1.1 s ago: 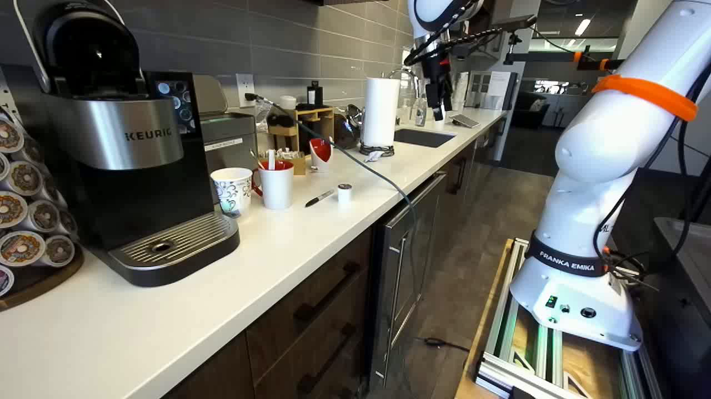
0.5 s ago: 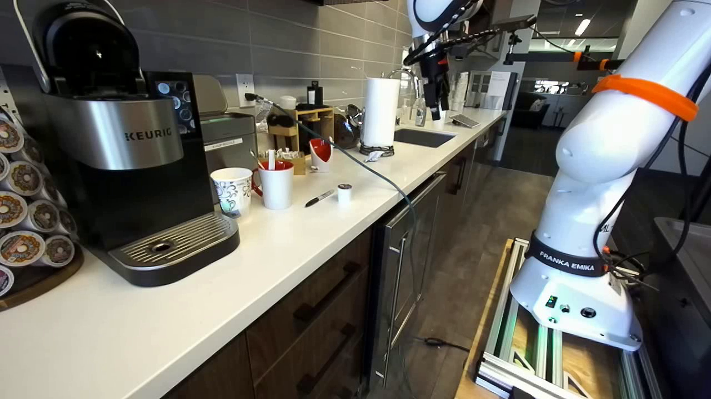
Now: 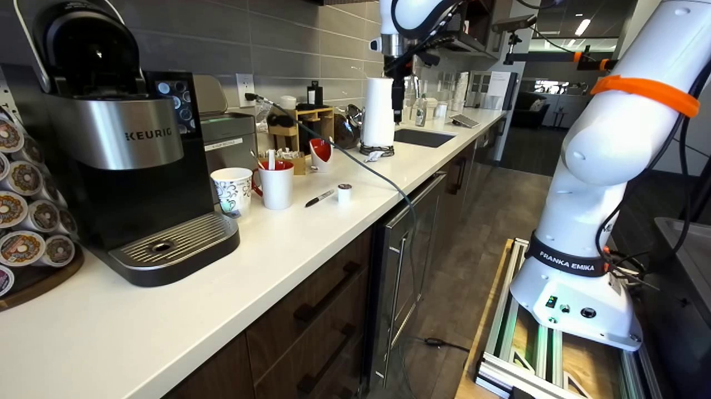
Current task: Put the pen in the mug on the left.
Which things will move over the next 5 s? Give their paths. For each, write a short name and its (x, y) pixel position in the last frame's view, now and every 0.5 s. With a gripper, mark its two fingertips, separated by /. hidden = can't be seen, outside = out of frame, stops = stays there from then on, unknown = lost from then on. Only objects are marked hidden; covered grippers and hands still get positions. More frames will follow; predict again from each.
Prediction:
black and grey pen: (320, 198) (320, 198) (320, 198) (320, 198) (320, 198) (320, 198) (320, 198) (320, 198) (312, 180) (302, 157) (292, 134)
gripper: (399, 110)/(398, 121) (357, 115)/(363, 129) (337, 127)/(351, 141) (326, 131)/(344, 146) (307, 161)/(334, 174) (306, 180)/(331, 189) (309, 194)/(321, 198) (309, 197)/(320, 202) (313, 202)/(317, 203) (302, 166)/(305, 168) (281, 130)/(283, 133)

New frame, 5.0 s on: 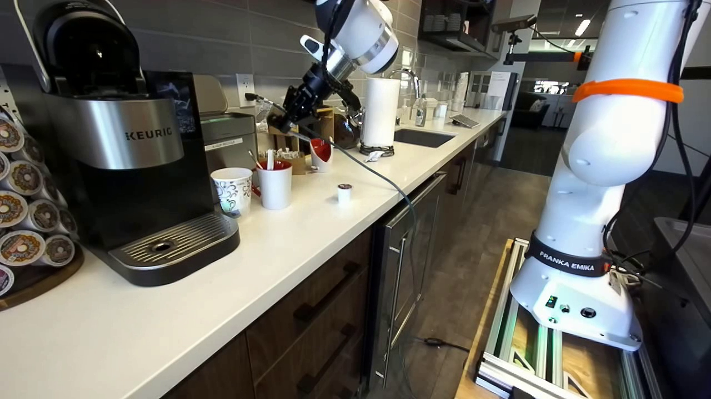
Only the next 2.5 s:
black and grey pen: (292, 134) (271, 123) (264, 139) (266, 164) (268, 177) (268, 177)
gripper: (281, 130)/(283, 133) (252, 103)/(254, 107) (258, 133)/(259, 136) (262, 133)/(269, 145) (288, 113)/(306, 134) (323, 141)/(355, 163)

